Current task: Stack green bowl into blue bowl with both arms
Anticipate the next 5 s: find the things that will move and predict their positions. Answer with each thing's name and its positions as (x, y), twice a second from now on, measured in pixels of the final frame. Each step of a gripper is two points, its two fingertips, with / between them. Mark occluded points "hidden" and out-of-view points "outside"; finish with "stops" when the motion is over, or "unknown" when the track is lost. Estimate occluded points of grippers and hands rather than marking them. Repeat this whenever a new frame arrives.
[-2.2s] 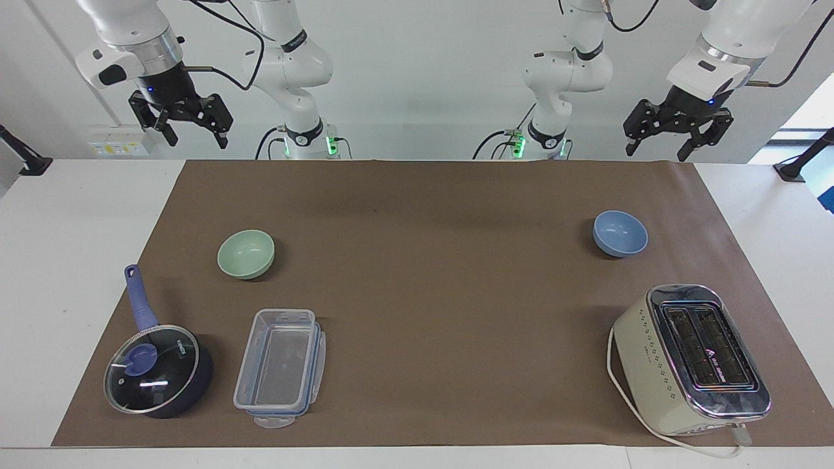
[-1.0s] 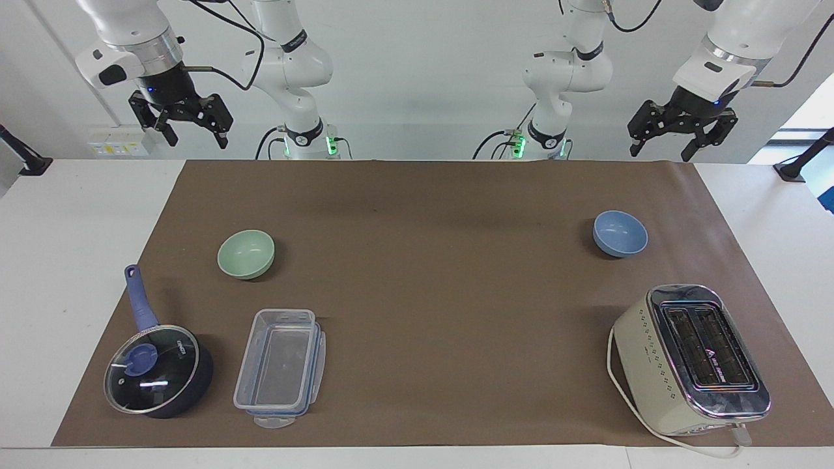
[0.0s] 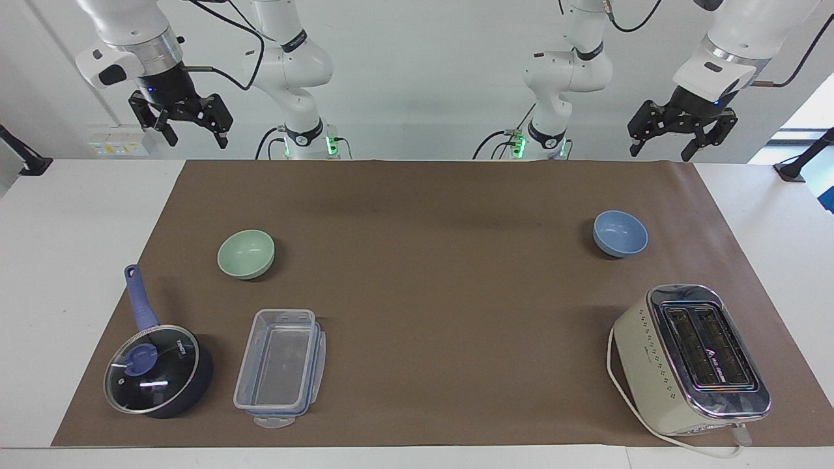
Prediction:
robot's left gripper: (637, 153)/(685, 157) (637, 153)/(685, 157) (640, 154)/(688, 158) (653, 180)/(697, 183) (655, 206)/(693, 211) (650, 217)/(681, 226) (646, 234)/(670, 241) (638, 238)/(658, 245) (638, 242)/(646, 245) (644, 243)/(645, 243) (645, 238)/(646, 239)

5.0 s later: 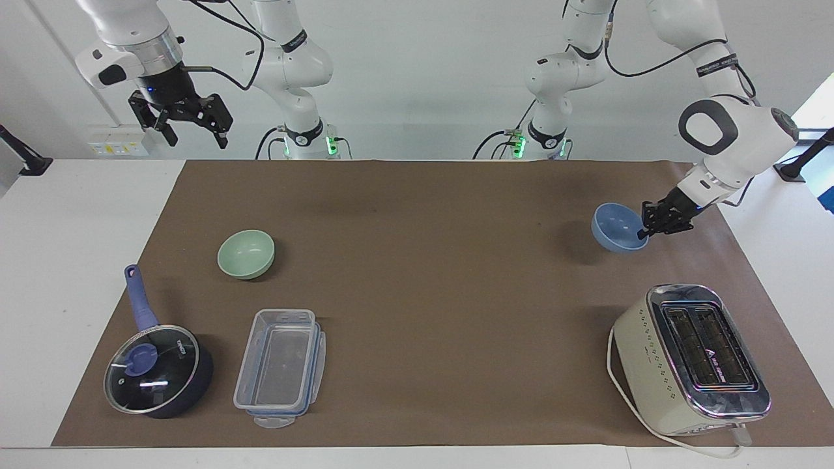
blue bowl: (620, 227) (555, 233) (486, 236) (441, 237) (432, 238) stops
robot's left gripper: (643, 238)/(644, 238) (577, 242)/(578, 242) (513, 240)/(514, 240) (458, 240)/(459, 240) (451, 241)/(457, 241) (449, 240)/(483, 241) (528, 229)/(566, 232) (609, 184)/(655, 190) (632, 162)/(682, 169) stops
robot's right gripper: (176, 143)/(222, 145) (176, 143)/(222, 145) (176, 143)/(222, 145) (176, 143)/(222, 145) (176, 143)/(222, 145) (187, 144)/(235, 145) (184, 172)/(229, 174) (180, 223)/(222, 221) (196, 256)/(234, 253) (206, 259)/(242, 256) (208, 258)/(240, 256)

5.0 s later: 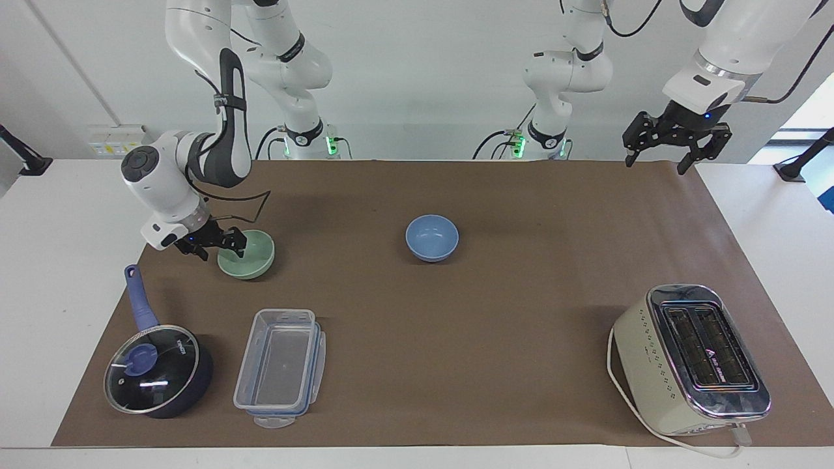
green bowl: (246, 254) (246, 254) (250, 250) (260, 243) (309, 235) (382, 226) (426, 222) (431, 230) stops
robot's right gripper: (207, 258)/(240, 255) (222, 259)/(232, 258) (225, 260)/(226, 260) (229, 251)/(231, 250) (277, 246)/(279, 245) (358, 230)/(360, 230) (403, 227)/(404, 227) (404, 238)/(406, 237) stops

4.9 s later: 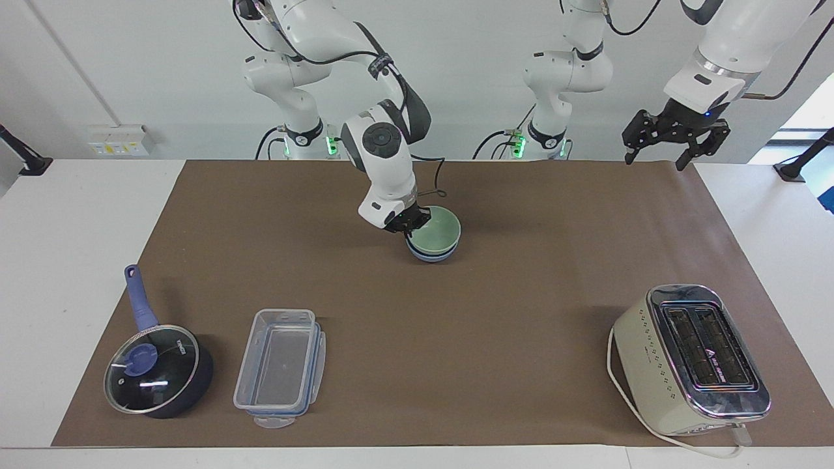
robot's right gripper: (407, 236)/(409, 236) (407, 235)/(409, 235) (407, 235)/(409, 235) (397, 236)/(419, 233) (358, 244)/(396, 241) (306, 226)/(347, 227) (248, 183)/(291, 188) (188, 163)/(232, 168) (164, 149)/(207, 154) (163, 147)/(208, 152) (175, 148)/(221, 151)

